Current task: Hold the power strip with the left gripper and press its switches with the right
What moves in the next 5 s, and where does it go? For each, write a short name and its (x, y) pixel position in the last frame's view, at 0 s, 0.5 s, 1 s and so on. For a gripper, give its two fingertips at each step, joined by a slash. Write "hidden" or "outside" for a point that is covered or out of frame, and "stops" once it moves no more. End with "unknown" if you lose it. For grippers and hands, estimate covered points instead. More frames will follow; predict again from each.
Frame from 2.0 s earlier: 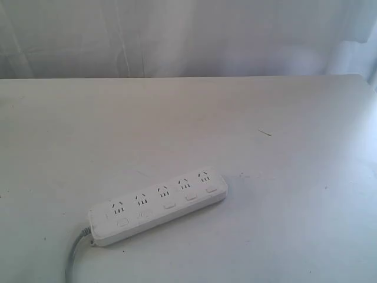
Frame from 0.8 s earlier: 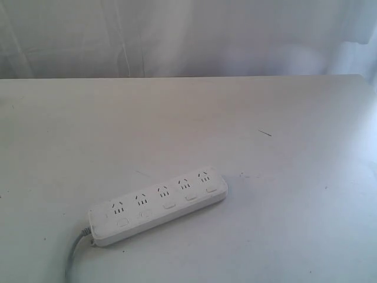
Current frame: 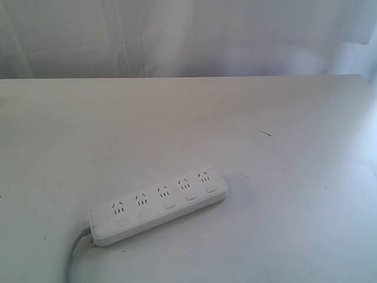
robot's left gripper: outside outside outside outside outside outside (65, 87)/(82, 113) (96, 109)/(119, 164) (122, 136)/(139, 190) (139, 152)/(153, 203) (150, 158)/(162, 207)

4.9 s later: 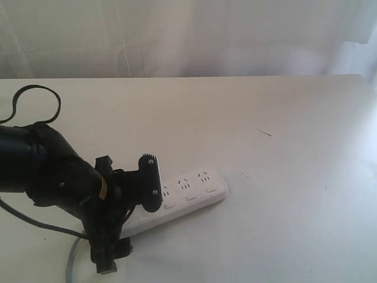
robot's left gripper: (148, 158)/(161, 208) (152, 162)/(161, 206) (154, 183)/(154, 186) (142, 158)/(146, 217) (146, 131)/(148, 188) (155, 144)/(153, 199) (153, 137)/(155, 190) (148, 142)/(152, 193) (146, 154)/(152, 195) stops

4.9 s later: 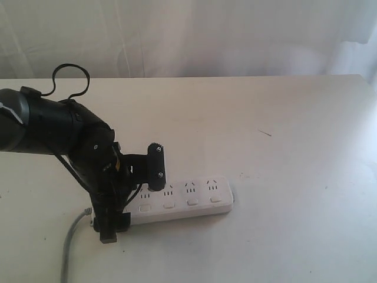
white power strip: (163, 202) (163, 202) (163, 202) (171, 203) (179, 205) (185, 206) (199, 210) (212, 212) stops
robot's left gripper: (148, 153)/(154, 194) (147, 153)/(154, 194) (148, 153)/(154, 194) (148, 153)/(154, 194) (157, 152)/(164, 194) (170, 151)/(174, 195) (182, 152)/(182, 197) (199, 152)/(202, 198) stops
robot's right gripper: outside outside outside outside (374, 78)/(375, 78) (294, 125)/(294, 125) (224, 171)/(228, 157) (219, 182)/(219, 182) (207, 214)/(207, 214) (215, 207)/(215, 207) (217, 216)/(217, 216)

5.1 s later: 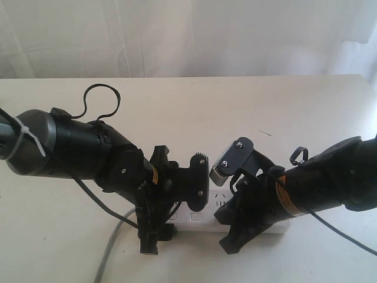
robot's right gripper: (217, 216)/(217, 216) (220, 216)/(220, 216) (220, 215)/(220, 215) (219, 205)/(219, 205) (240, 202)/(240, 202) (241, 213)/(241, 213) (248, 211)/(248, 211) (248, 212)/(248, 212) (242, 213)/(242, 213) (241, 218)/(241, 218) (248, 225)/(248, 225)

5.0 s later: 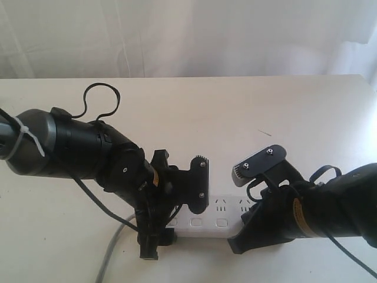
white power strip: (215, 216) (215, 216) (215, 216) (214, 216) (214, 216) (214, 216) (214, 216) (214, 216) (214, 217) (213, 219) (210, 225)
robot's left gripper: (196, 158)/(200, 205) (196, 158)/(200, 205) (196, 159)/(200, 205) (196, 159)/(200, 205) (196, 159)/(200, 205) (196, 159)/(200, 205) (195, 160)/(200, 206) (195, 160)/(200, 206) (195, 160)/(200, 206) (192, 161)/(196, 212) (180, 128)/(182, 185)
robot's right gripper: (248, 225)/(248, 225) (249, 195)/(249, 195) (276, 216)/(276, 216) (280, 216)/(280, 216) (275, 215)/(275, 215) (272, 217)/(272, 217) (268, 215)/(268, 215) (313, 77)/(313, 77) outside outside outside

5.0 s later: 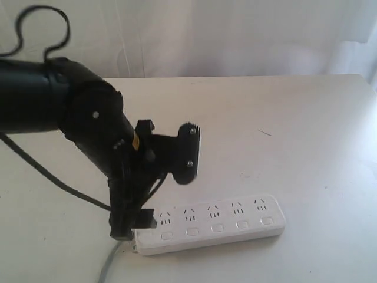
robot's left gripper: (180, 128)/(182, 185) (112, 19)/(142, 90) outside outside outside (3, 178)/(5, 181) outside outside outside outside outside

